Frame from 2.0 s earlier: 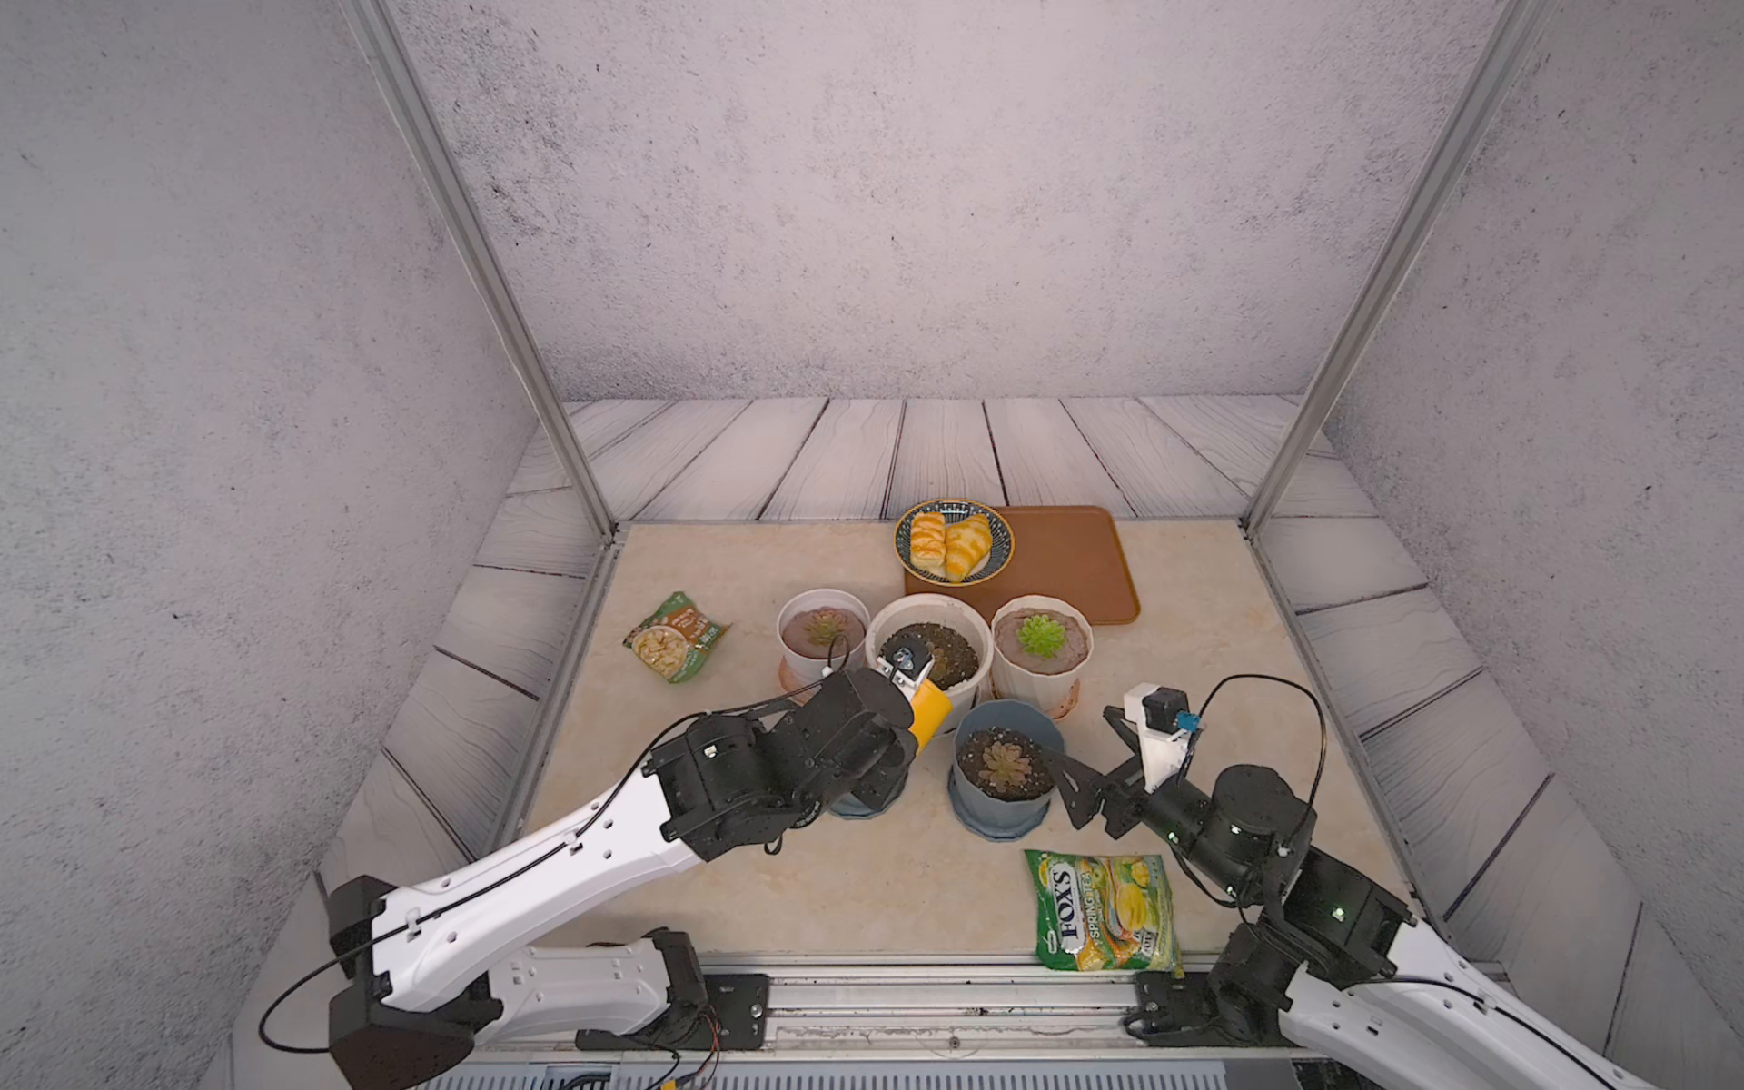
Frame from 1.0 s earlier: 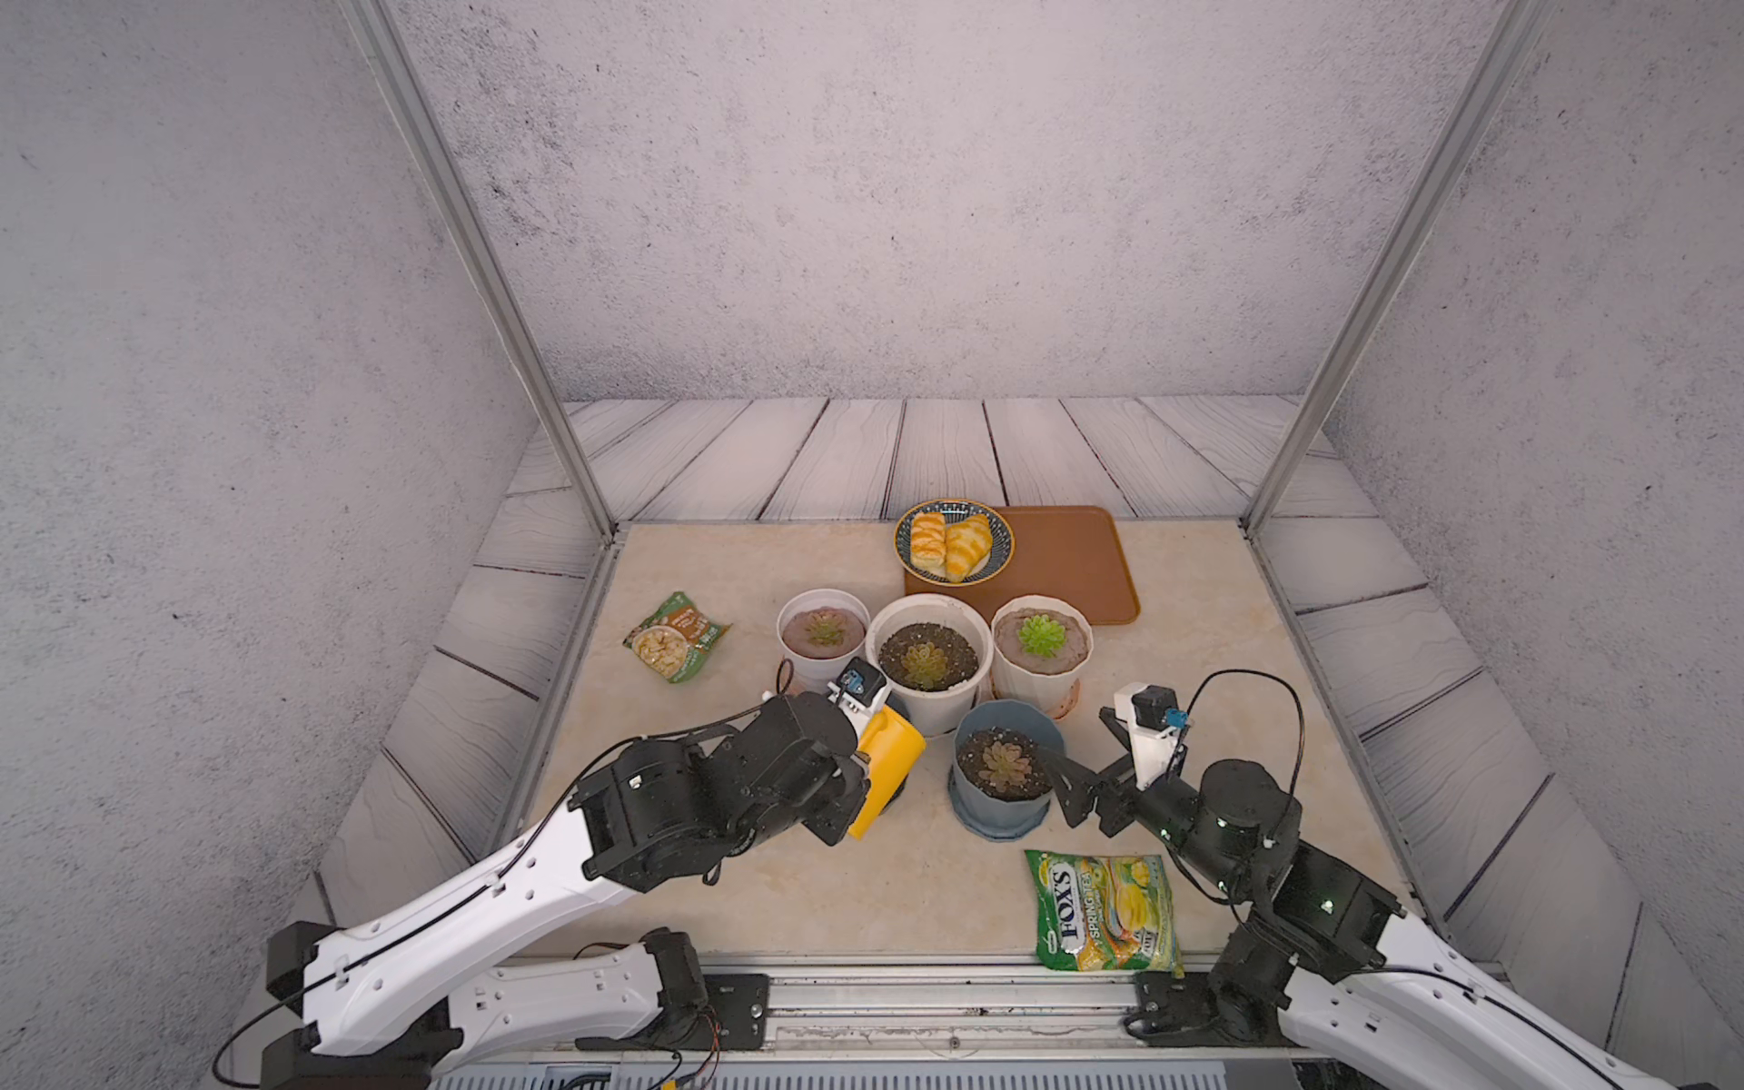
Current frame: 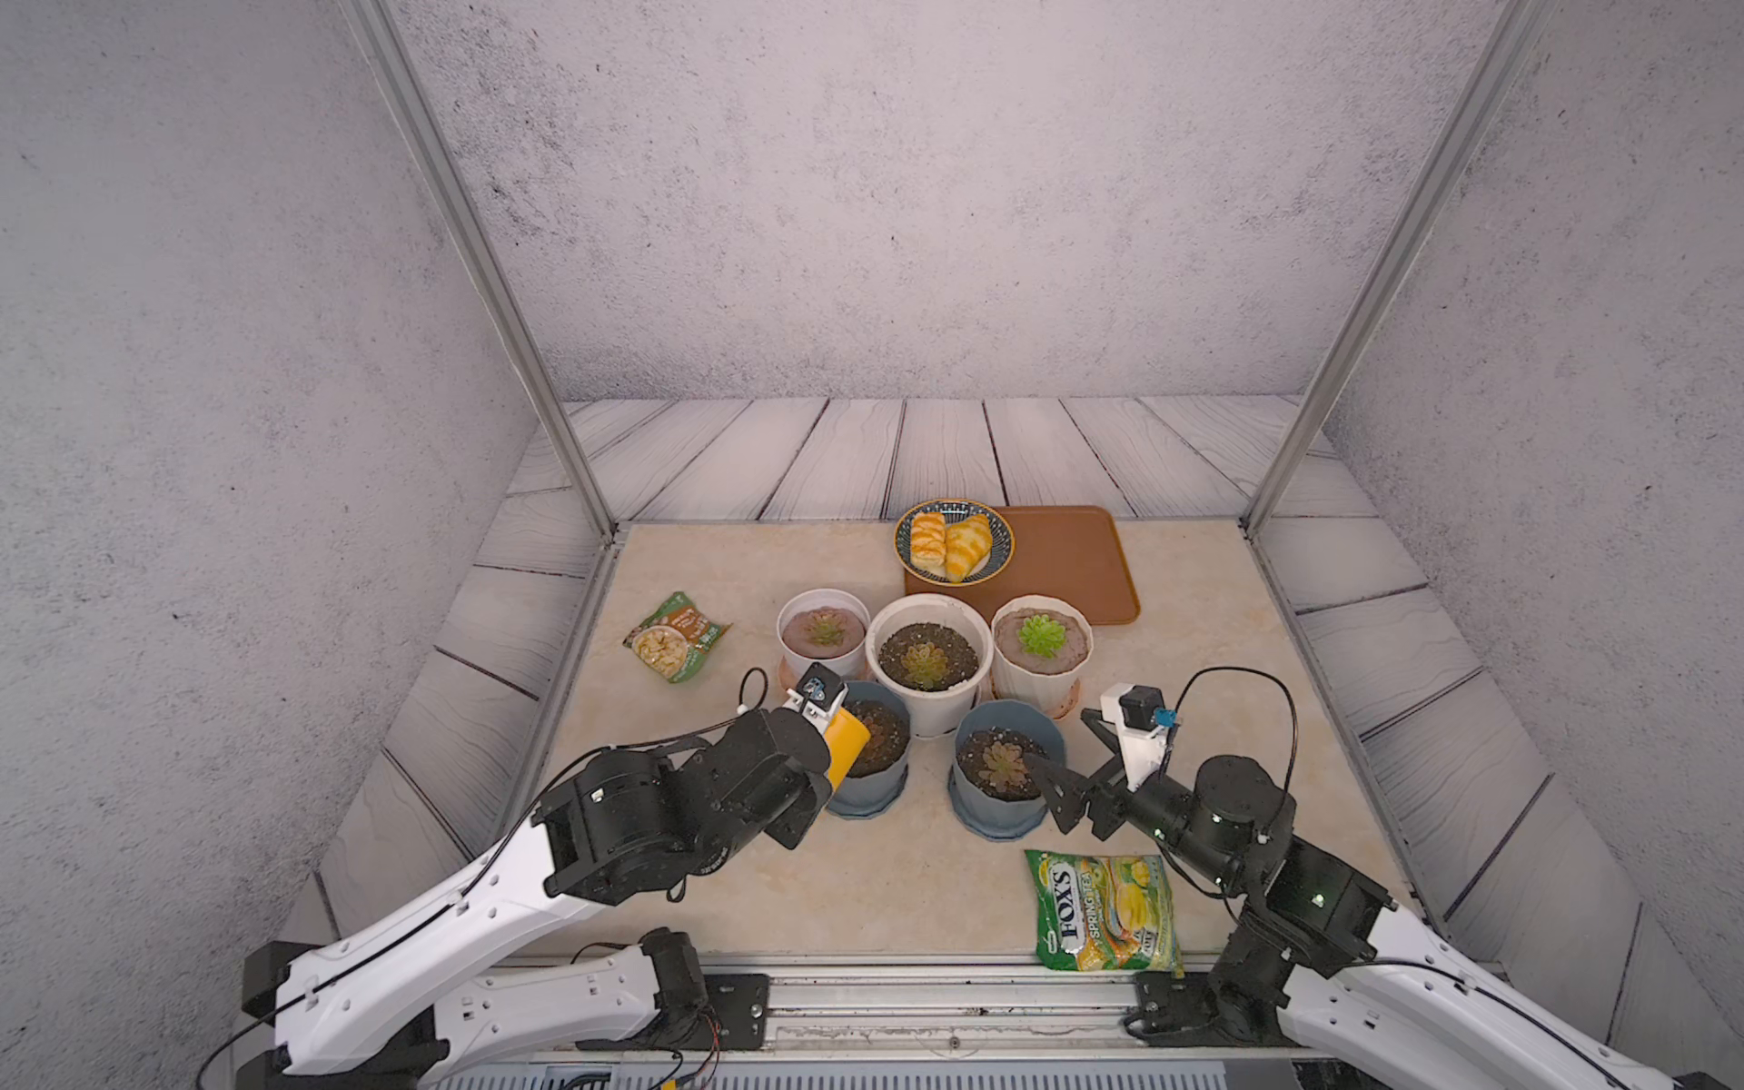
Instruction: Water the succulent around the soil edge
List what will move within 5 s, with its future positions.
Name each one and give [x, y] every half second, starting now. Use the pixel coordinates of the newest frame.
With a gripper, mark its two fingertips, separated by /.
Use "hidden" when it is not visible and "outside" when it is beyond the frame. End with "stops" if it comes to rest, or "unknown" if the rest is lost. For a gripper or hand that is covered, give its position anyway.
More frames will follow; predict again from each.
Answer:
yellow watering can: [812, 755] [815, 730] [833, 725] [851, 723] [828, 741] [789, 717] [804, 670] [793, 639] [791, 612] [807, 601] [823, 602]
robot's left gripper: [800, 750]/[813, 759] [812, 731]/[824, 740] [842, 705]/[854, 714] [868, 705]/[880, 714] [797, 745]/[809, 753] [773, 752]/[785, 760] [782, 676]/[797, 681] [786, 639]/[799, 644] [783, 610]/[796, 615] [803, 580]/[815, 585] [823, 581]/[835, 586]
robot's right gripper: [1024, 758]/[1080, 716] [1015, 769]/[1066, 722] [1020, 767]/[1071, 720] [1024, 765]/[1076, 719] [1015, 775]/[1063, 724] [1016, 820]/[1038, 740] stops

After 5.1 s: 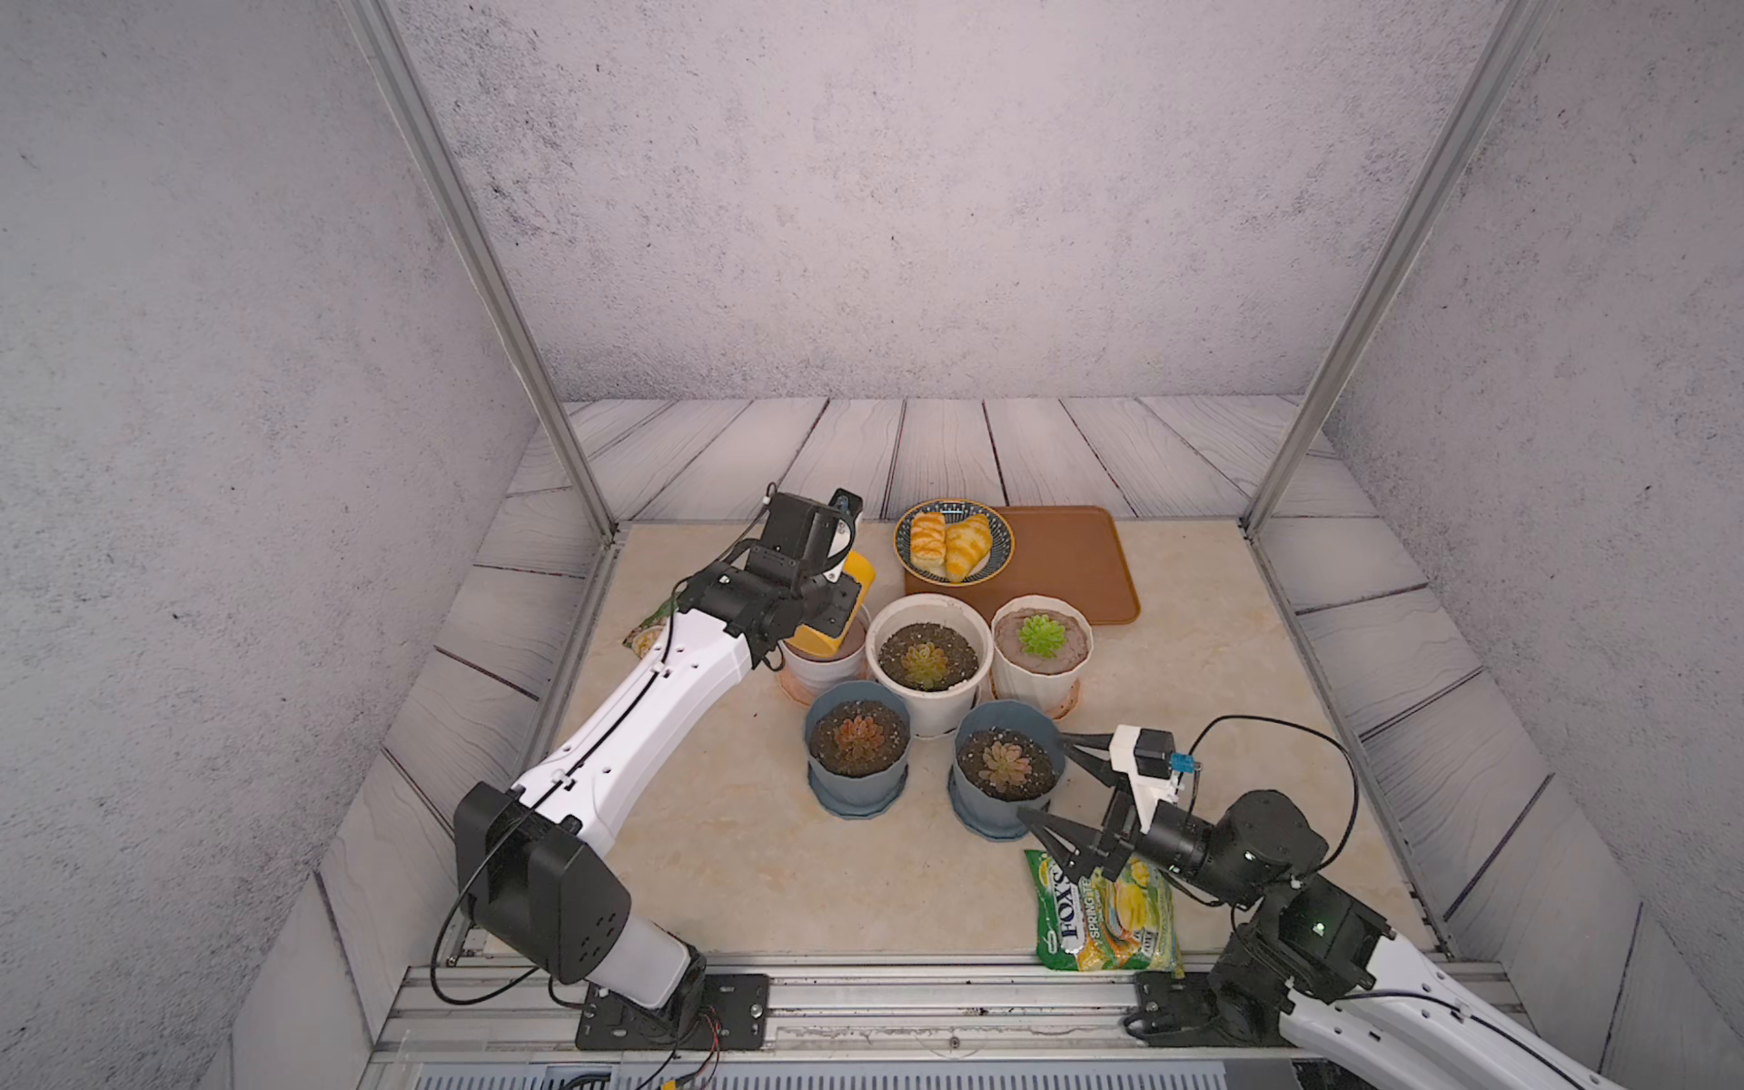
yellow watering can: [826, 602] [833, 605] [840, 614] [834, 634] [814, 645] [793, 634] [798, 611] [812, 602] [829, 606] [840, 620] [832, 638]
robot's left gripper: [824, 581]/[836, 586] [832, 584]/[843, 589] [835, 592]/[847, 598] [825, 622]/[836, 628] [796, 629]/[809, 635] [780, 624]/[793, 630] [796, 599]/[809, 605] [810, 583]/[822, 589] [827, 581]/[839, 587] [831, 605]/[843, 610] [812, 632]/[824, 636]

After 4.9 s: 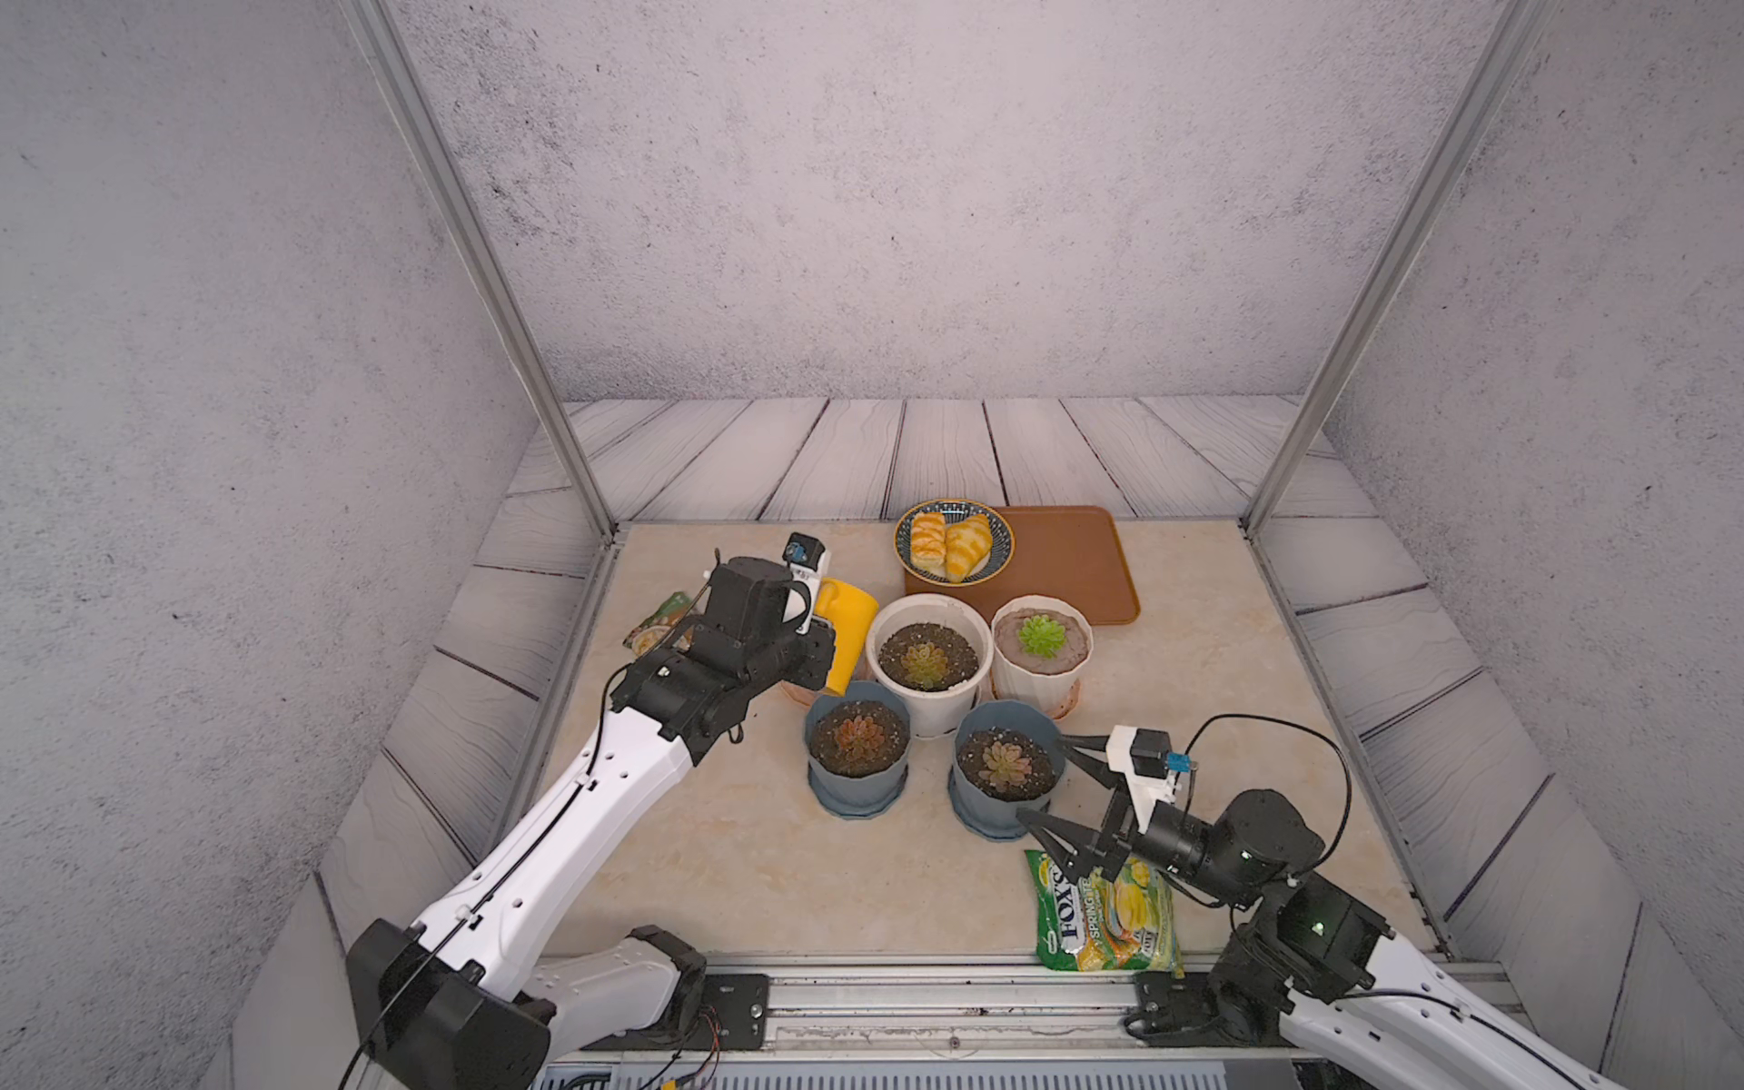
yellow watering can: [834, 635] [823, 651] [851, 667] [902, 697] [954, 728] [1012, 730] [1044, 756] [974, 777] [896, 797] [889, 804] [887, 811]
robot's left gripper: [816, 622]/[829, 626] [798, 648]/[810, 651] [793, 670]/[803, 678] [860, 722]/[867, 737] [900, 742]/[907, 758] [953, 747]/[960, 763] [992, 776]/[1000, 791] [904, 826]/[912, 841] [849, 836]/[859, 846] [848, 851]/[858, 860] [838, 847]/[849, 855]
robot's right gripper: [1016, 812]/[1049, 743] [1016, 812]/[1049, 743] [1005, 736]/[1043, 700] [1016, 678]/[1041, 670] [1014, 675]/[1024, 672] [1081, 672]/[1093, 669] [1121, 694]/[1138, 690] [1114, 724]/[1188, 700] [1101, 734]/[1173, 708] [1070, 742]/[1140, 715] [1057, 749]/[1126, 721]

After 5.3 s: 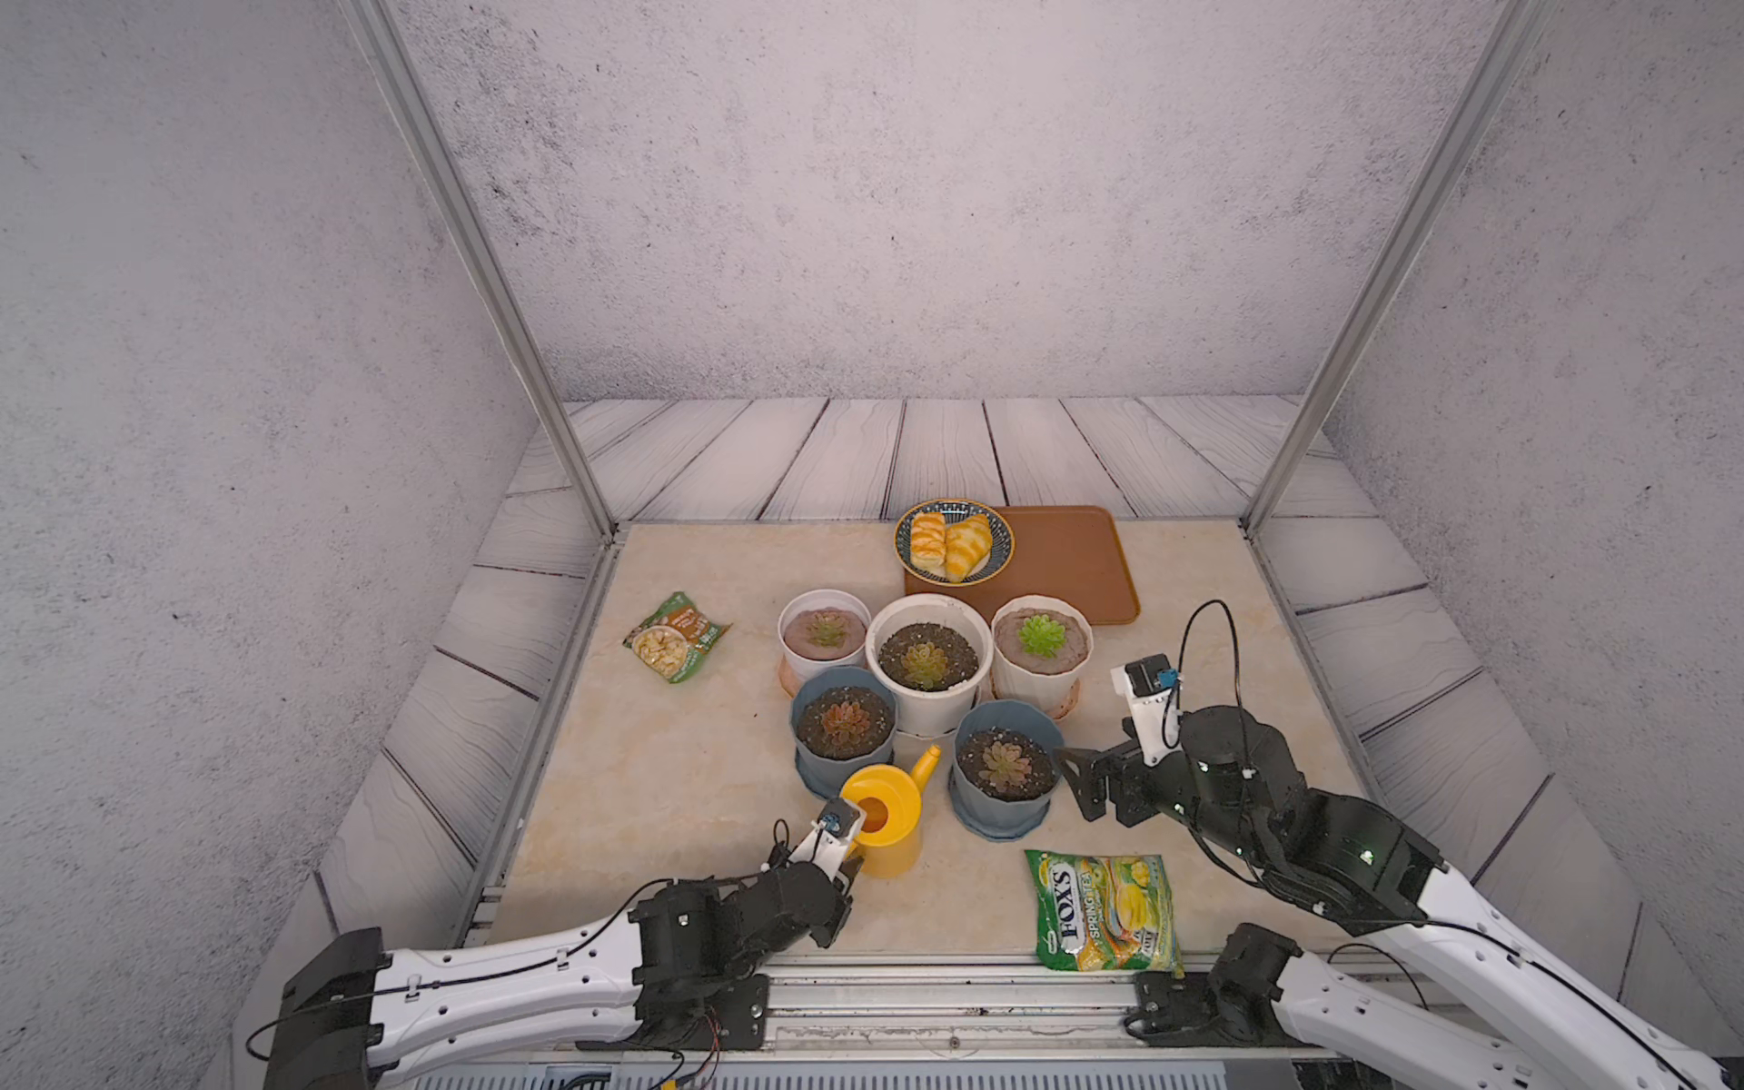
yellow watering can: [886, 815] [899, 815] [913, 815] [921, 815] [921, 815] [921, 815] [922, 813] [926, 812] [930, 801] [935, 788] [952, 762]
robot's left gripper: [842, 850]/[860, 864] [864, 851]/[903, 888] [909, 852]/[957, 920] [911, 819]/[967, 889] [773, 749]/[849, 802] [705, 749]/[783, 799] [710, 756]/[786, 808] [714, 759]/[789, 812] [715, 759]/[790, 813] [725, 749]/[800, 800] [765, 649]/[855, 685]
robot's right gripper: [1054, 753]/[1123, 726] [1055, 755]/[1124, 727] [1063, 766]/[1132, 737] [1076, 772]/[1146, 743] [1006, 828]/[1060, 794] [938, 879]/[982, 852] [923, 875]/[962, 859] [929, 861]/[950, 854] [943, 858]/[956, 854] [956, 845]/[968, 835] [1001, 800]/[1011, 785]

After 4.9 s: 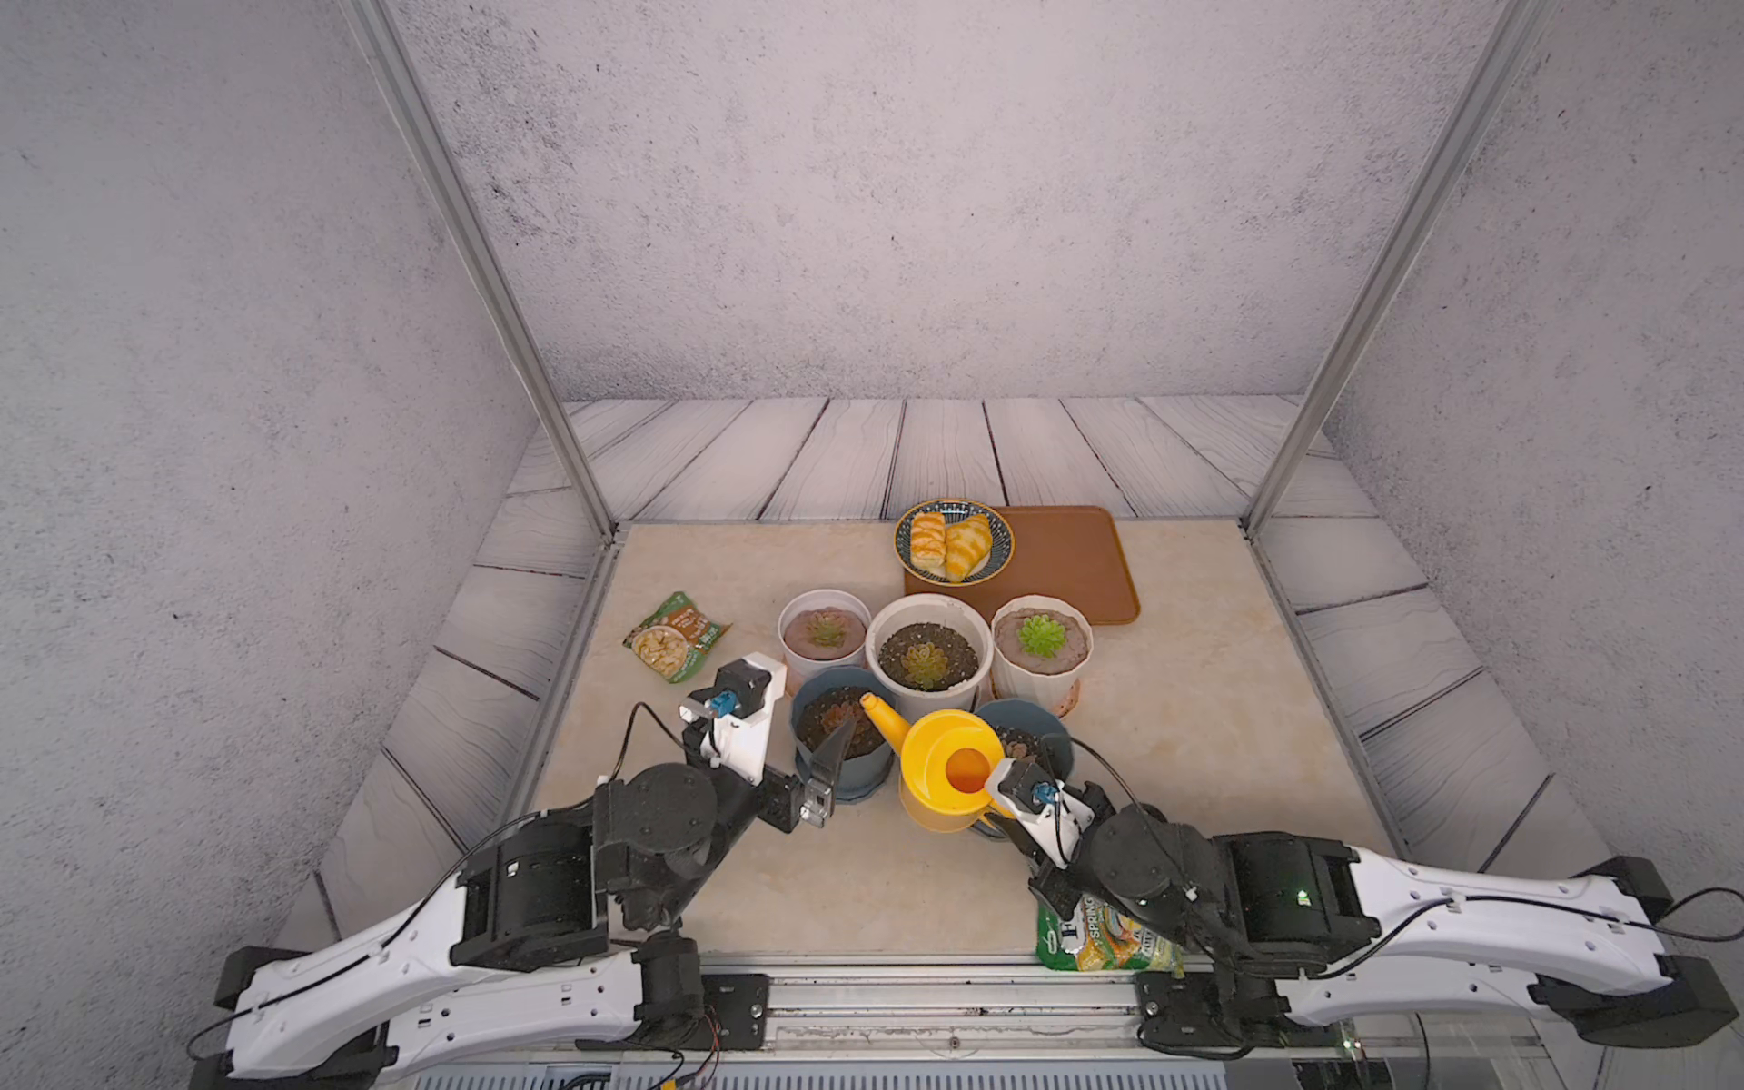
yellow watering can: [948, 768] [965, 737] [974, 718] [1011, 729] [1055, 737] [1081, 772] [1066, 792] [1044, 783] [1030, 759] [1036, 741] [1060, 739]
robot's left gripper: [764, 679]/[852, 722] [831, 616]/[909, 638] [854, 623]/[929, 640] [870, 624]/[944, 641] [815, 625]/[890, 656] [755, 758]/[822, 801] [741, 766]/[809, 810] [743, 769]/[810, 812] stops
robot's right gripper: [990, 814]/[1000, 799] [1005, 778]/[1014, 763] [1015, 755]/[1024, 738] [1049, 741]/[1058, 725] [1086, 748]/[1096, 733] [1120, 772]/[1131, 761] [1071, 779]/[1082, 767] [1040, 758]/[1051, 746] [1016, 728]/[1027, 717] [1023, 709]/[1034, 699] [1046, 701]/[1058, 690]

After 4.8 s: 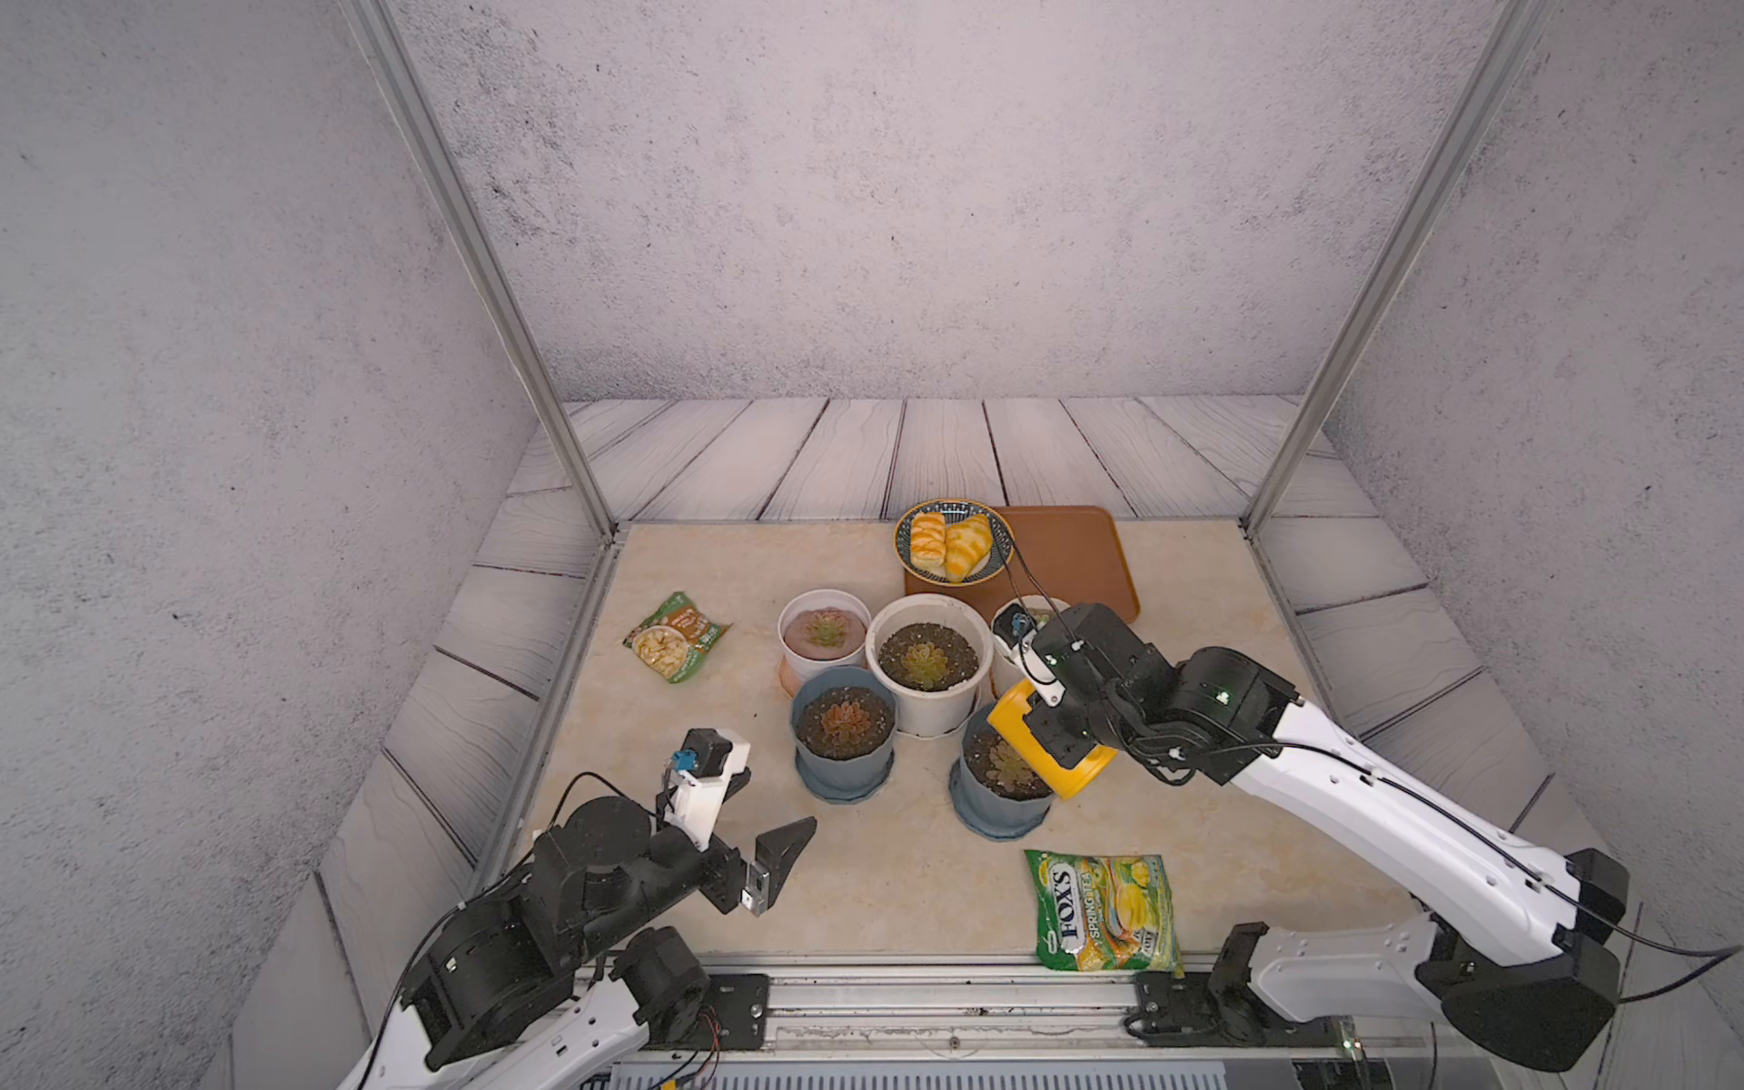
yellow watering can: [1049, 736] [1076, 744] [1101, 768] [1096, 786] [1060, 780] [1033, 753] [1030, 726] [1056, 737] [1086, 761] [1073, 766] [1030, 756]
robot's right gripper: [1036, 704]/[1048, 693] [1063, 711]/[1074, 700] [1091, 734]/[1102, 723] [1084, 759]/[1094, 747] [1046, 750]/[1056, 738] [1020, 723]/[1030, 711] [1014, 692]/[1025, 681] [1041, 695]/[1052, 684] [1079, 725]/[1090, 713] [1065, 752]/[1075, 740] [1016, 728]/[1026, 717]

